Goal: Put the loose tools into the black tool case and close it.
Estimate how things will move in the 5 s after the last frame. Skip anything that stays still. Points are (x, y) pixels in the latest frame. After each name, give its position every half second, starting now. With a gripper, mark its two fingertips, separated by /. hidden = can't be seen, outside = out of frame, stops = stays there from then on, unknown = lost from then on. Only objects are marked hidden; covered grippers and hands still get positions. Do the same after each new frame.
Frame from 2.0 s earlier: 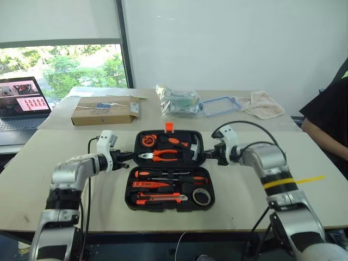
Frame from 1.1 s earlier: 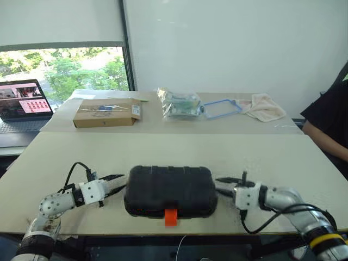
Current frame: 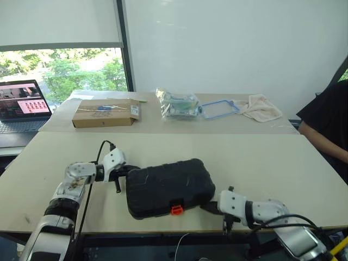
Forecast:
black tool case: (169, 188) (167, 179) (169, 179) (165, 179) stops
left gripper: (140, 168)/(140, 171) (135, 169)/(135, 171) (155, 150)/(155, 152) (167, 162)/(167, 164) (167, 162)/(167, 164) (167, 162)/(167, 164) (167, 163)/(167, 165) (166, 164)/(166, 166) stops
right gripper: (200, 204)/(200, 207) (204, 178)/(204, 180) (195, 201)/(195, 202) (184, 197)/(184, 198) (182, 190)/(182, 192) (180, 183)/(180, 185) (193, 193)/(185, 203) (195, 196)/(188, 204) (186, 196)/(183, 200) (180, 195)/(179, 196) (181, 193)/(181, 195)

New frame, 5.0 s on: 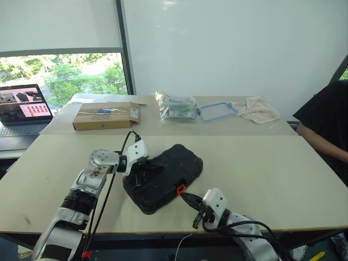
right gripper: (181, 193)/(181, 195) (184, 183)/(183, 185) (190, 186)/(180, 197) (188, 190)/(179, 198) (188, 191)/(180, 198) (188, 190)/(181, 198) (188, 189)/(181, 197) (189, 188)/(181, 197) (193, 186)/(183, 198) (187, 190)/(185, 194) (183, 191)/(182, 192)

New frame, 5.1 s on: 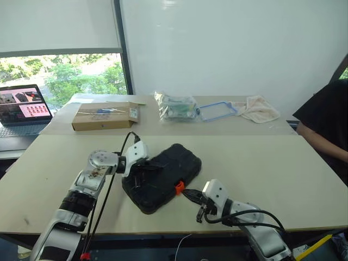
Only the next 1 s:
left gripper: (164, 166)/(164, 169) (162, 167)/(162, 170) (157, 165)/(158, 172)
right gripper: (182, 190)/(182, 192) (176, 189)/(175, 190) (191, 187)/(187, 195)

